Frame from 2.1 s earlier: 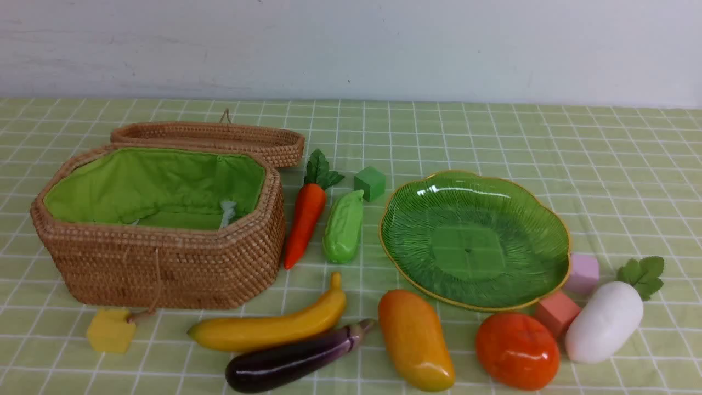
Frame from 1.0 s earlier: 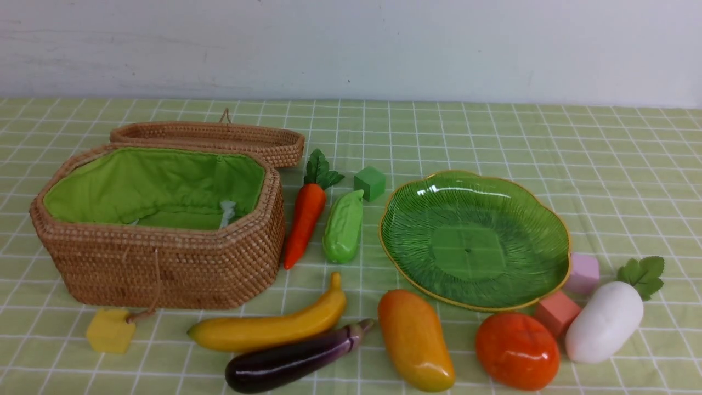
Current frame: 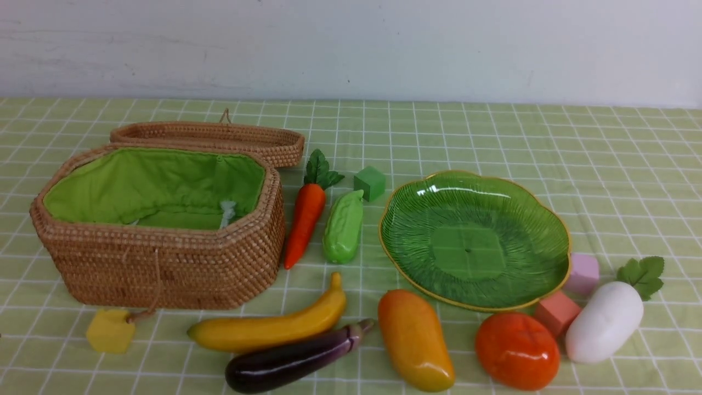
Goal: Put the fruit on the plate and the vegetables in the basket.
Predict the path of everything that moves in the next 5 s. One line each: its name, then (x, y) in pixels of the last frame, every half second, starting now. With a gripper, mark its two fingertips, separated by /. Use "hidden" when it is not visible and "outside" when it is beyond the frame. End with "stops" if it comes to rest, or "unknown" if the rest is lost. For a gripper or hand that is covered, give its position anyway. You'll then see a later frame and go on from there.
purple eggplant: (296, 359) (296, 359) (296, 359) (296, 359) (296, 359) (296, 359) (294, 361) (301, 365) (304, 368) (281, 340) (223, 260)
robot's left gripper: outside (118, 315)/(118, 315) (228, 335)/(228, 335) (241, 334)/(242, 334) (291, 364)/(298, 379) (287, 354)/outside (286, 351)/outside (286, 363)/outside (291, 367)/outside (286, 358)/outside (213, 202)/(233, 245)

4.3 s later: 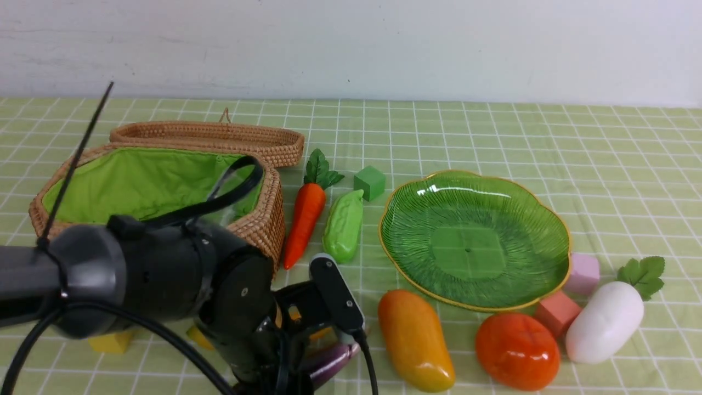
purple eggplant: (305, 372) (246, 292) (188, 212) (155, 157) (177, 220) (181, 234) hidden hidden hidden hidden (181, 234)
yellow banana: (274, 326) (274, 326) (274, 326) (274, 326) (274, 326) (274, 326) (274, 326) (274, 326) (272, 325) (312, 283) (387, 235)
robot's left gripper: (285, 373)/outside (260, 297)/(279, 341) (152, 163)/(167, 201) (137, 146)/(146, 182) (126, 125)/(146, 184) (332, 268)/(332, 268) (313, 295)/(327, 333) (305, 305)/(317, 347) (300, 323)/(309, 349) (305, 294)/(319, 321) (437, 205)/(447, 234)

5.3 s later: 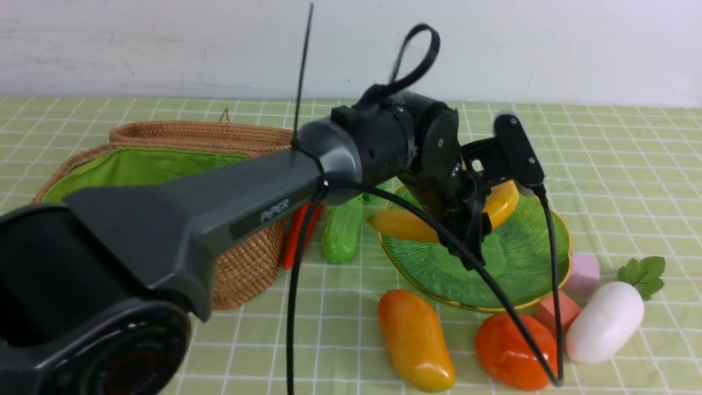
yellow banana: (450, 218) (459, 231) (469, 244) (478, 256) stops
robot's left gripper: (473, 219)/(482, 244) (508, 228)/(521, 266) (509, 199)/(534, 229) (428, 148)/(428, 148) (370, 225)/(371, 226) (331, 220)/(366, 235) (330, 227)/(365, 244) (333, 223)/(367, 240) (342, 198)/(382, 213) (332, 196)/(371, 209) (328, 217)/(367, 230)

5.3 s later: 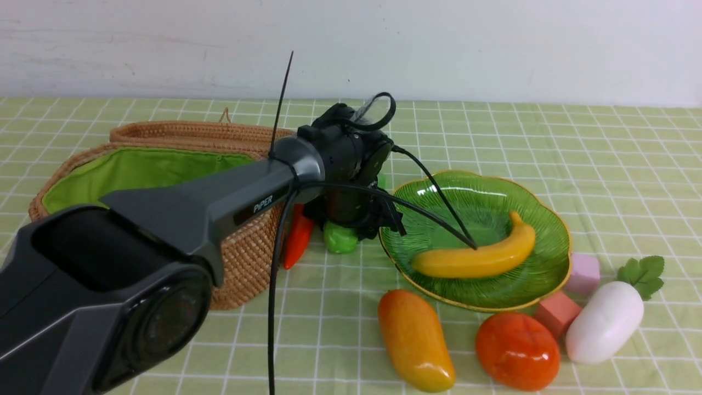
green gourd: (344, 217) (354, 190) (358, 140) (254, 83) (121, 174) (138, 160) (148, 170) (156, 190) (164, 209) hidden hidden
robot's left gripper: (331, 223)/(364, 235) (332, 196)/(367, 207) (349, 134)/(390, 149) (225, 76)/(265, 111) (109, 177)/(130, 209) (128, 159)/(152, 189) (134, 156)/(177, 177) (310, 216)/(311, 216) (316, 199)/(348, 216) (312, 195)/(343, 213) (307, 203)/(337, 220)

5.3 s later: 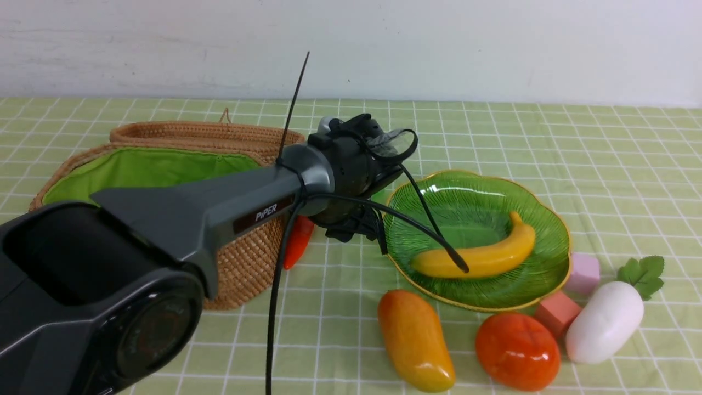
carrot with green leaves: (308, 210) (308, 210) (308, 210) (311, 210) (318, 213) (324, 215) (362, 186) (317, 109) (198, 121) (167, 195) (181, 221)
robot's left gripper: (303, 213)/(333, 230) (314, 221)/(334, 232) (318, 203)/(337, 215) (303, 193)/(334, 215) (306, 213)/(333, 230) (312, 218)/(332, 230) (344, 182)/(366, 196) (324, 98)/(353, 115) (132, 142)/(151, 162) (139, 157)/(161, 185) (149, 132)/(175, 141)
robot's right gripper: outside outside outside outside outside outside outside outside outside outside (682, 305)/(686, 295)

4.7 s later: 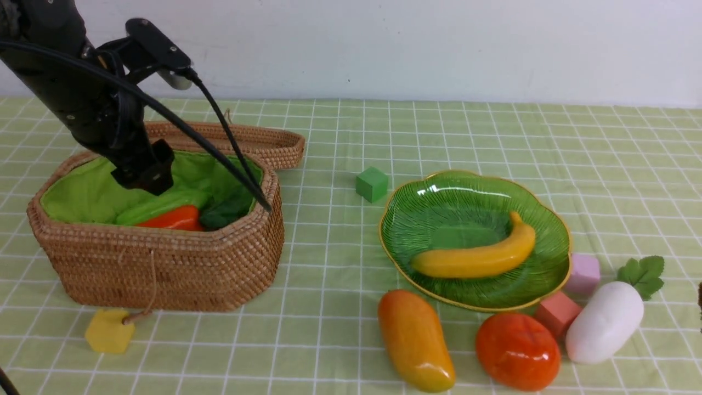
orange mango: (416, 339) (416, 339) (416, 339) (416, 339) (413, 339) (414, 321) (427, 280) (439, 238) (448, 214) (450, 217) (453, 219)
robot's left gripper: (130, 147)/(166, 187) (128, 120)/(128, 120) (89, 326)/(89, 326) (101, 332)/(101, 332) (90, 305)/(91, 305) (97, 320)/(97, 320) (98, 323)/(98, 323) (98, 323)/(98, 323) (98, 323)/(98, 323) (111, 357)/(111, 357) (107, 347)/(107, 347)
robot's right gripper: outside (629, 325)/(634, 318) (496, 312)/(503, 309) (442, 356)/(486, 342) (385, 363)/(442, 344) (383, 369)/(430, 353) (367, 313)/(417, 297) (433, 199)/(475, 197) (444, 214)/(493, 207) (571, 270)/(585, 268) (512, 365)/(575, 356)

